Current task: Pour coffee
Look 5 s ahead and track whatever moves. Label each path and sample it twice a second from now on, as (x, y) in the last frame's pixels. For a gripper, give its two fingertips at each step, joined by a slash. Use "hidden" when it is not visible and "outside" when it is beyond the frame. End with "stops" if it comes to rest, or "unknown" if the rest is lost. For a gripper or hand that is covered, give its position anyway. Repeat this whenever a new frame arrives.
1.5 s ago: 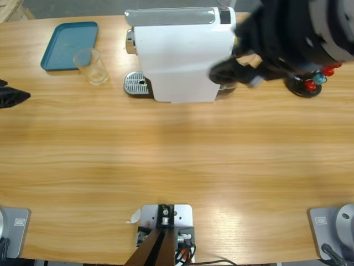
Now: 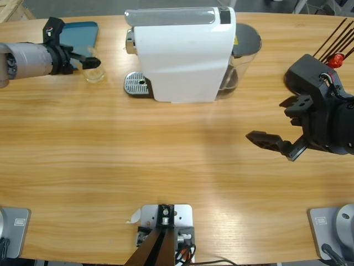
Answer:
clear glass cup: (89, 65) (97, 62) (105, 60) (113, 58) (119, 63) (126, 68) (131, 72) stops
robot's left gripper: (70, 57)/(96, 64) (86, 63)/(87, 64) (89, 79)/(90, 80) (108, 55)/(109, 56) (120, 66)/(121, 67) (123, 59)/(135, 72) (122, 58)/(140, 78) (95, 63)/(115, 88) (7, 94)/(28, 118) (23, 104)/(45, 123) (26, 105)/(48, 124)
robot's right gripper: (259, 143)/(291, 111) (259, 140)/(291, 110) (258, 141)/(290, 111) (261, 143)/(292, 113) (262, 137)/(293, 110) (262, 135)/(294, 108) (262, 135)/(294, 108) (261, 136)/(294, 108) (272, 103)/(297, 82) (280, 27)/(280, 27) outside

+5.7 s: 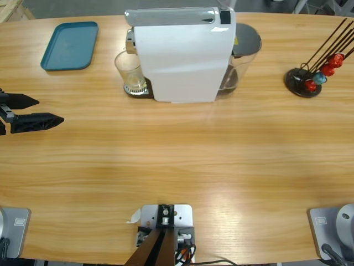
robot's left gripper: (26, 104)/(48, 124) (26, 104)/(48, 124) (26, 104)/(48, 124) (26, 104)/(48, 124) (26, 104)/(48, 124) (16, 101)/(37, 126) (8, 99)/(26, 130) (9, 97)/(27, 128) (9, 97)/(27, 127) stops
robot's right gripper: outside (232, 1)/(232, 1) (234, 2)/(234, 2) (237, 5)/(237, 5) outside (271, 103)/(300, 75) (263, 141)/(283, 108) (258, 148)/(276, 109) (254, 151)/(271, 112) (250, 149)/(267, 111) (250, 151)/(268, 115)

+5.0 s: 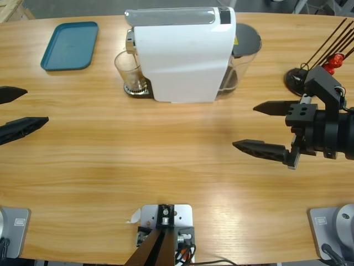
robot's left gripper: (11, 97)/(29, 126) (13, 98)/(31, 127) (14, 98)/(33, 127) (16, 99)/(34, 127) (16, 99)/(34, 127) (16, 99)/(35, 127) (17, 100)/(36, 127) (18, 100)/(36, 127) stops

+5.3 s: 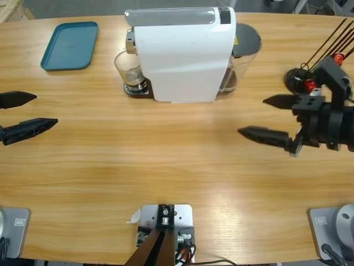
clear glass cup: (131, 72) (131, 72) (131, 72) (131, 72) (131, 72) (131, 73) (130, 73) (90, 59) (56, 33) (53, 34) (58, 42)
robot's left gripper: (21, 101)/(40, 127) (38, 57)/(59, 86) (94, 84)/(108, 110) (105, 63)/(125, 84) (115, 67)/(133, 89) (123, 67)/(136, 82) (128, 73)/(128, 73) (84, 59)/(84, 59) (46, 27)/(46, 27) (47, 30)/(48, 30) (51, 41)/(57, 41)
robot's right gripper: (255, 137)/(278, 106) (271, 124)/(295, 98) (271, 123)/(295, 98) (267, 125)/(291, 100) (267, 125)/(291, 100) (266, 126)/(290, 101) (262, 128)/(286, 103) stops

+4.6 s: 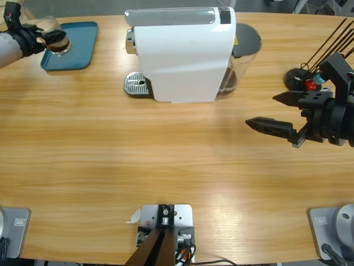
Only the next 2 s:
clear glass cup: (54, 36) (59, 44) stops
robot's left gripper: (50, 35)/(51, 35) (50, 41)/(61, 43) (46, 44)/(69, 47) (27, 39)/(53, 42) (9, 91)/(15, 115)

